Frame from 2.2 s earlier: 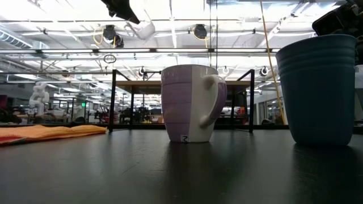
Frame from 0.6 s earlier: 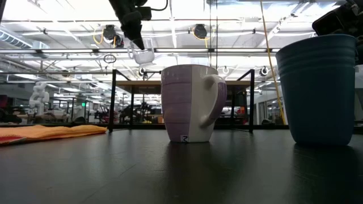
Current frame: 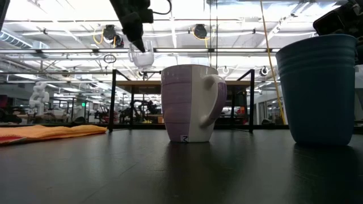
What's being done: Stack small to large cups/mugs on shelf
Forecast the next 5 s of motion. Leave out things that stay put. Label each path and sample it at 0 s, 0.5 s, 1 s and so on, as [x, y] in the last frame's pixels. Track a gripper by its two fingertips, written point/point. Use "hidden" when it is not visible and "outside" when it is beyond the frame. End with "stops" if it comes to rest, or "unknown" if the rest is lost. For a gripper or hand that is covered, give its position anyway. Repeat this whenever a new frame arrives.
clear glass cup: [142, 54] [139, 60] [139, 61] [140, 61] [141, 63] [142, 66] stops
left gripper: [145, 52]/[142, 50] [143, 59]/[141, 57] [142, 60]/[141, 58] [144, 59]/[143, 57] [146, 61]/[144, 59] [147, 65]/[145, 64] [147, 66]/[146, 64] stops

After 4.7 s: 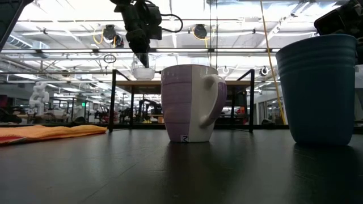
left gripper: [148, 68]/[147, 66] [150, 67]/[147, 66] [149, 67]/[147, 66] [148, 68]/[146, 67] [150, 58]/[147, 57] [154, 41]/[150, 39] [153, 27]/[150, 25] outside outside outside outside

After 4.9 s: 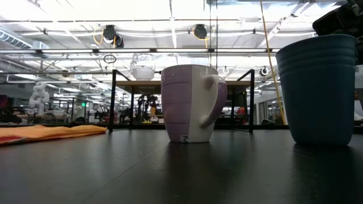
left gripper: outside outside outside outside outside outside outside [67, 7]/[61, 6] [79, 30]/[72, 29] [85, 54]/[77, 54] [86, 59]/[78, 58]
right gripper: [298, 57]/[292, 60] [298, 57]/[292, 60] [297, 57]/[292, 60] [297, 57]/[291, 60] [297, 57]/[291, 60] [297, 53]/[292, 56] [295, 44]/[293, 48] [293, 41]/[294, 45] stops

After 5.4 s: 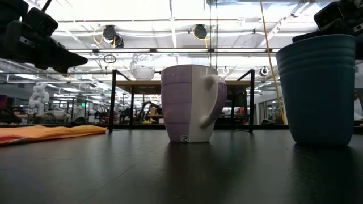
right gripper: [293, 39]/[294, 44] [292, 36]/[294, 40] [288, 38]/[290, 42] [282, 38]/[285, 42] [279, 37]/[283, 41] [277, 35]/[284, 50] [273, 30]/[283, 53] [263, 23]/[275, 50] [245, 22]/[259, 50] [227, 21]/[243, 51] [209, 21]/[229, 48]

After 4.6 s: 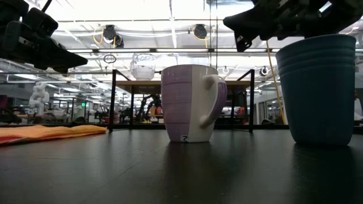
right gripper: [223, 21]/[240, 51] [205, 22]/[226, 48] [191, 19]/[216, 48] [189, 26]/[216, 51] [187, 34]/[217, 55] [182, 32]/[210, 41] [180, 33]/[202, 37] [184, 43]/[203, 39] [184, 53]/[202, 47] [184, 54]/[203, 47] [179, 54]/[200, 46]

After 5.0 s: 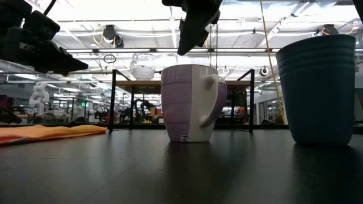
right gripper: [179, 54]/[200, 46] [186, 61]/[206, 50] [194, 67]/[212, 54] [196, 75]/[212, 62] [195, 81]/[209, 70] [194, 81]/[208, 70] [193, 81]/[206, 70] [192, 82]/[205, 72] [194, 86]/[205, 77] [196, 88]/[203, 81] [196, 88]/[201, 83]

